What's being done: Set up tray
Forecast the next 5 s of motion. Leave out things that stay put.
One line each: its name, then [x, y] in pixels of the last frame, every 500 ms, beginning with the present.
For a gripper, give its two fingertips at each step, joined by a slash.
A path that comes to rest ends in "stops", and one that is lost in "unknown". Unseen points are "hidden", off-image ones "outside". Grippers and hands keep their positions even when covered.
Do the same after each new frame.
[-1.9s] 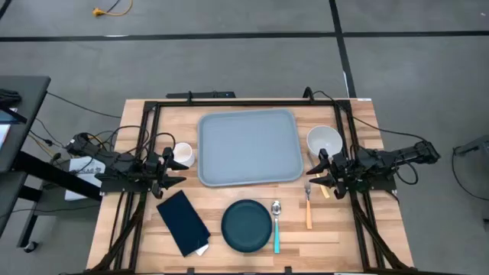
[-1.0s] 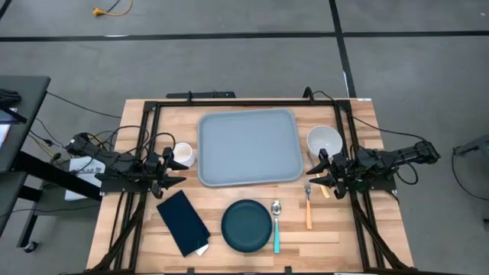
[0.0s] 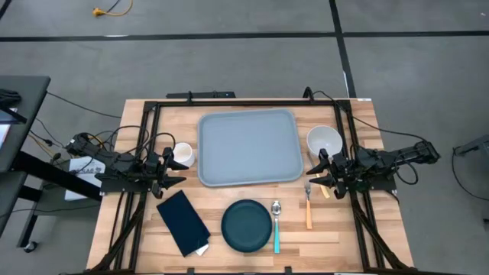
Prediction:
robot's left gripper: [189, 169]/[187, 179] [189, 169]/[187, 179] [189, 164]/[188, 173] [189, 163]/[188, 173] [183, 162]/[181, 173] [186, 155]/[187, 165] [187, 154]/[191, 163] [183, 159]/[186, 168] stops
robot's right gripper: [309, 181]/[306, 174] [309, 181]/[306, 174] [323, 169]/[319, 162] [327, 160]/[324, 153] [309, 141]/[311, 135] [303, 134]/[306, 128] [300, 130]/[304, 125] stops

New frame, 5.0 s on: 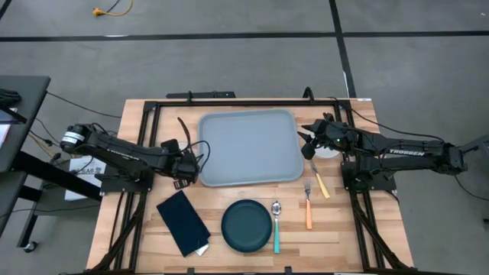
white mug: hidden hidden hidden hidden hidden [208, 132] [208, 119] stops
robot's left gripper: [180, 158]/[183, 167] [180, 157]/[182, 164] [181, 161]/[182, 163] [181, 162]/[181, 162] [185, 158]/[185, 158] [199, 144]/[199, 144] [204, 127]/[204, 127] stops

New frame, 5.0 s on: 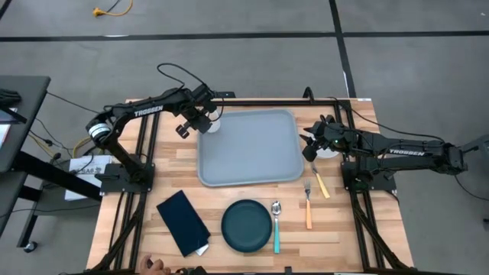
robot's left gripper: [203, 125]/[203, 125] [203, 125]/[203, 125] [204, 126]/[204, 126] [203, 125]/[203, 125] [203, 125]/[203, 125] [205, 122]/[203, 124] [204, 118]/[200, 122] [203, 118]/[200, 122] [204, 151]/[203, 155] [214, 166]/[210, 170] [219, 193]/[214, 196]
robot's right gripper: [299, 135]/[303, 129] [299, 135]/[303, 129] [299, 135]/[303, 129] [299, 135]/[303, 129] [299, 135]/[303, 129] [299, 135]/[303, 129] [299, 135]/[303, 129] [299, 135]/[303, 129] [299, 135]/[303, 129] [299, 134]/[303, 130] [294, 144]/[298, 140]

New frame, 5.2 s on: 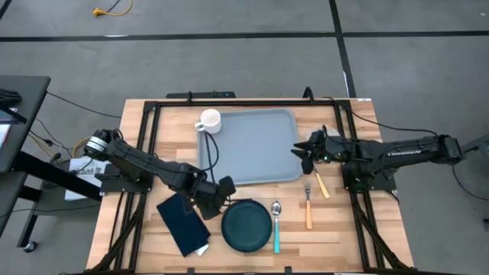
dark teal plate: [247, 225] [247, 225] [247, 225] [247, 226] [248, 226] [248, 226] [249, 218] [248, 218] [247, 213] [245, 198] [234, 170]
robot's left gripper: [222, 201]/[217, 204] [222, 208]/[217, 209] [224, 212]/[219, 213] [227, 216]/[222, 216] [227, 217]/[222, 217] [226, 218]/[222, 218] [224, 218]/[224, 218] [223, 219]/[223, 219] [222, 217]/[222, 217] [221, 204]/[221, 204] [213, 179]/[213, 179]
robot's right gripper: [290, 151]/[293, 146] [290, 174]/[291, 168] [292, 177]/[292, 171] [290, 178]/[291, 172] [285, 182]/[286, 176] stops

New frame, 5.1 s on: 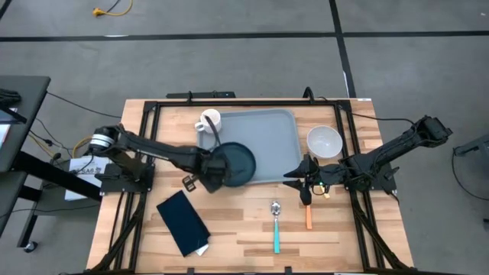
dark teal plate: [232, 164] [231, 160] [229, 157] stops
robot's left gripper: [212, 176]/[212, 176] [210, 169]/[210, 169] [212, 166]/[210, 168] [216, 166]/[213, 173] [218, 183]/[214, 189] [218, 212]/[213, 219] [220, 223]/[215, 231] [213, 204]/[210, 211] [198, 217]/[197, 225] [204, 216]/[203, 224] [213, 204]/[210, 212]
robot's right gripper: [283, 183]/[283, 177] [283, 183]/[283, 176] [283, 183]/[283, 176] [283, 183]/[283, 177] [281, 182]/[282, 176] [276, 186]/[276, 180] [276, 198]/[275, 191] [280, 204]/[280, 196] [282, 205]/[281, 197] [282, 184]/[283, 177] [310, 159]/[314, 154]

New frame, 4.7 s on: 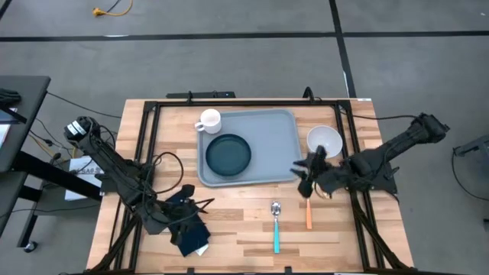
white bowl: [325, 142] [325, 142] [325, 142] [325, 142] [325, 142] [337, 138] [284, 131] [267, 138] [250, 145] [238, 149] [236, 150]
robot's left gripper: [209, 213]/[207, 222] [210, 189]/[207, 197] [198, 170]/[196, 178] [199, 167]/[197, 175] [199, 166]/[197, 175] [198, 165]/[197, 173] [189, 164]/[187, 172] [176, 154]/[175, 163] stops
robot's right gripper: [290, 169]/[293, 164] [311, 160]/[314, 155] [312, 155]/[315, 150] [314, 160]/[318, 151] [316, 159]/[320, 151] [325, 152]/[325, 152] [276, 144]/[276, 144] [243, 158]/[243, 158] [239, 162]/[239, 162] [239, 164]/[239, 161] [248, 164]/[247, 157]

